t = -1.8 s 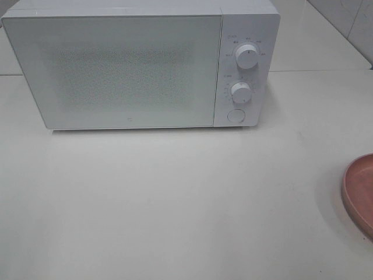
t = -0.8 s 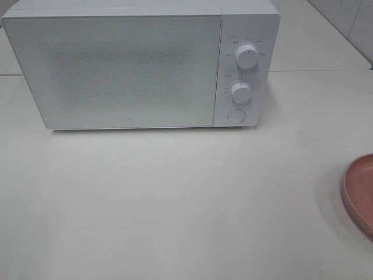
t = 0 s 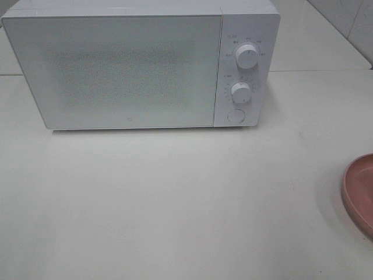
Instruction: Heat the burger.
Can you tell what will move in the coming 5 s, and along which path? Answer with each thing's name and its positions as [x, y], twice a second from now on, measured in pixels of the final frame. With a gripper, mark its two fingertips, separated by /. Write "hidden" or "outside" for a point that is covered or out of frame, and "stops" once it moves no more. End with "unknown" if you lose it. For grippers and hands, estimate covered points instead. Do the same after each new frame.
black robot gripper: outside outside outside [305, 79]/[326, 82] [281, 92]/[302, 96] [254, 112]/[275, 116] [254, 116]/[269, 118] [266, 111]/[271, 109] [269, 126]/[272, 123] [261, 139]/[263, 136] [252, 130]/[254, 127]

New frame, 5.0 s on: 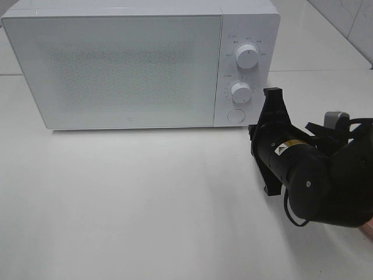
white microwave door: [119, 72] [119, 72] [119, 72] [119, 72] [119, 72] [119, 72] [119, 72] [119, 80] [92, 105] [61, 129] [44, 139]
black robot gripper: [252, 130]/[254, 127] [246, 127]/[249, 124] [241, 124]/[243, 121] [236, 121]/[239, 118] [238, 118]/[240, 116] [235, 117]/[237, 115] [234, 116]/[236, 114] [233, 117]/[236, 114] [233, 117]/[235, 114] [237, 115]/[239, 112] [242, 122]/[244, 118]

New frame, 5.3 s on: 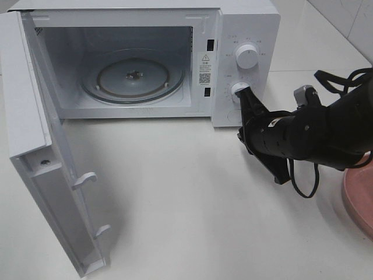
black robot gripper: [240, 137]/[244, 132] [245, 155]/[257, 152] [250, 173]/[270, 171] [264, 188]/[290, 186] [312, 190]/[338, 184] [333, 196]/[356, 187] [322, 205]/[356, 194] [320, 213]/[359, 202] [333, 216]/[361, 209] [351, 215]/[359, 209] [357, 217]/[364, 210]

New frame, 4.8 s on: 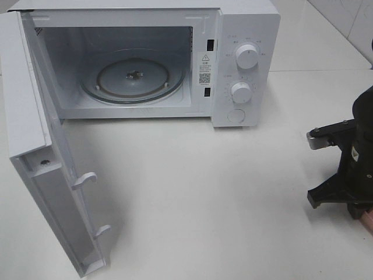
pink plate: [371, 194] [372, 191] [372, 189] [372, 186] [368, 190] [339, 184] [305, 172] [275, 166] [250, 162] [231, 157] [210, 154]
burger: hidden hidden hidden hidden hidden [345, 152] [310, 142] [272, 138] [240, 135] [216, 132] [195, 128]
black robot gripper: [356, 216]/[362, 210] [360, 218]/[366, 211] [357, 217]/[363, 210] [353, 216]/[359, 209] [341, 226]/[346, 218] [322, 225]/[325, 217] [299, 212]/[302, 203] [279, 202]/[281, 193] [261, 195]/[263, 185] [248, 188]/[249, 178] [232, 184]/[234, 174]

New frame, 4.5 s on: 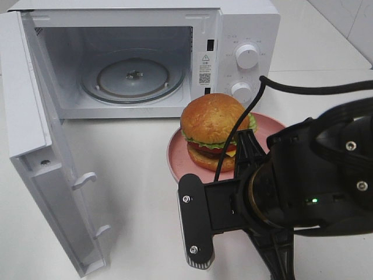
pink plate: [231, 157] [210, 154] [190, 150] [169, 147] [156, 136] [141, 123] [138, 106] [124, 96] [127, 79] [138, 71] [138, 68]
burger: [216, 132] [195, 128] [173, 125] [152, 121] [139, 110] [125, 99] [124, 83] [111, 73] [117, 58] [128, 49] [128, 48]
black robot gripper: [248, 188]/[249, 178] [232, 184]/[234, 174] [217, 179]/[219, 170] [202, 175]/[203, 166] [187, 163]/[189, 154] [170, 148]/[171, 140] [157, 128]/[159, 121] [139, 116]/[140, 108] [136, 98]/[137, 91] [141, 90]/[142, 83] [140, 87]/[141, 81]

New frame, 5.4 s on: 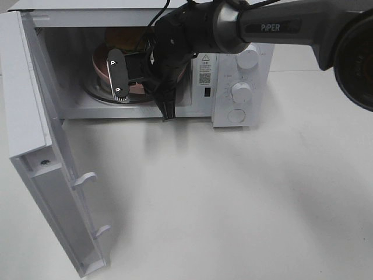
pink plate: [139, 66] [135, 72] stops
burger: [128, 47] [126, 54] stops
black robot gripper: [139, 85]/[140, 78] [133, 86]/[134, 80] [141, 98]/[135, 77] [146, 105]/[142, 70] [161, 124]/[156, 83] [173, 134]/[168, 95] [193, 139]/[212, 140] [245, 143]/[275, 168] [300, 149]/[341, 189] [358, 174]/[372, 188] outside

